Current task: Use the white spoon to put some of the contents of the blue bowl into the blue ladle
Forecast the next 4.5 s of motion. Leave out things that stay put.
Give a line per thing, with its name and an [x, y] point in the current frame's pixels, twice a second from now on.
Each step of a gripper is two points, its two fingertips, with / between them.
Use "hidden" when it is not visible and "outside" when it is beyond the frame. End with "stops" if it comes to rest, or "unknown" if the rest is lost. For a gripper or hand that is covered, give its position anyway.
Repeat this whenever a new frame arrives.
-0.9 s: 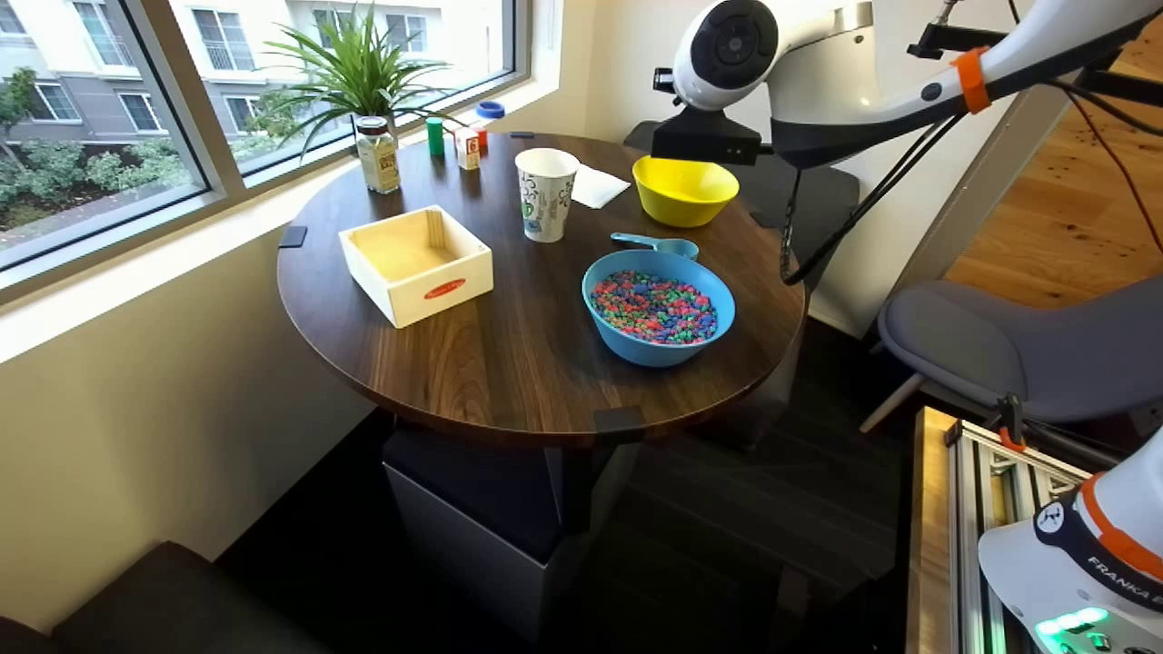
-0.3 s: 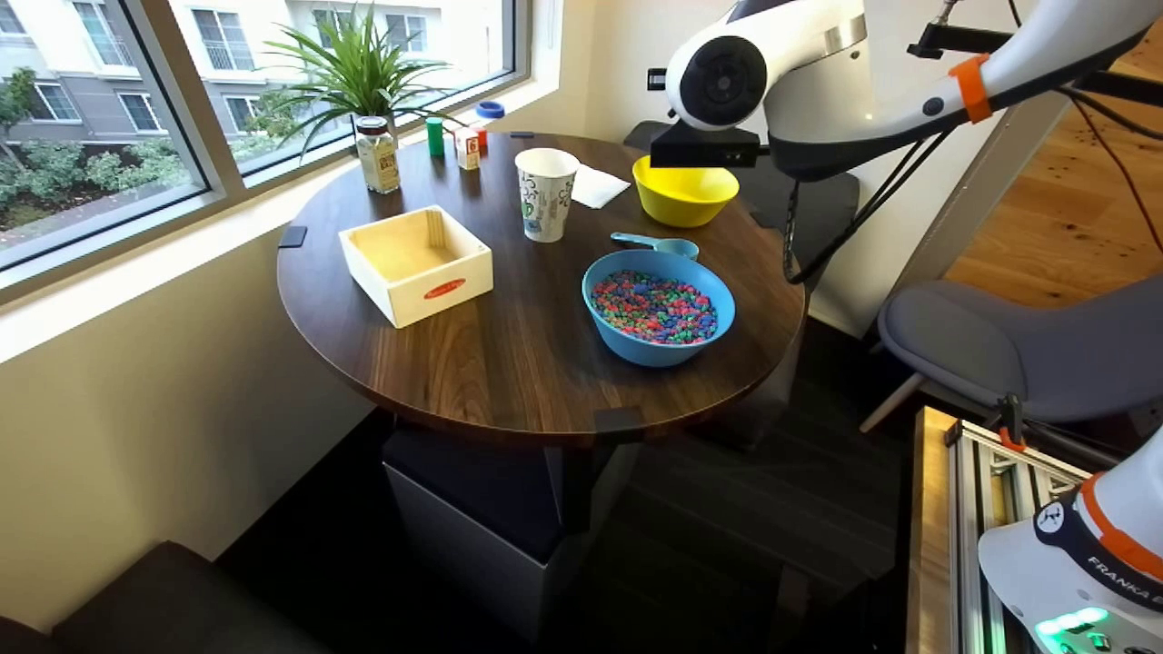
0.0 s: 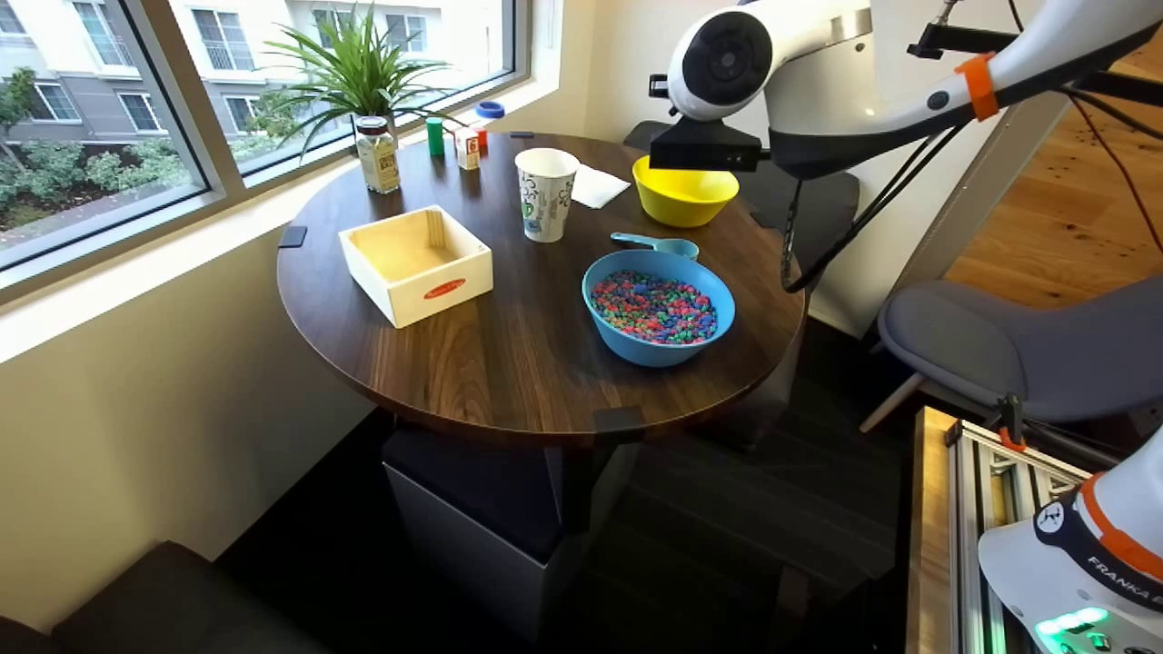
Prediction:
white spoon: hidden [691, 151] [705, 178] [731, 214] [744, 241] [757, 267] [756, 280] stops
gripper: [695, 88]/[687, 88] [698, 110]/[690, 109] [709, 152]/[701, 151] [731, 190]/[723, 189] [751, 232]/[743, 232] [757, 249]/[749, 248] [756, 261]/[747, 261] [755, 268]/[747, 268] [770, 263]/[731, 261] [779, 234]/[721, 235]

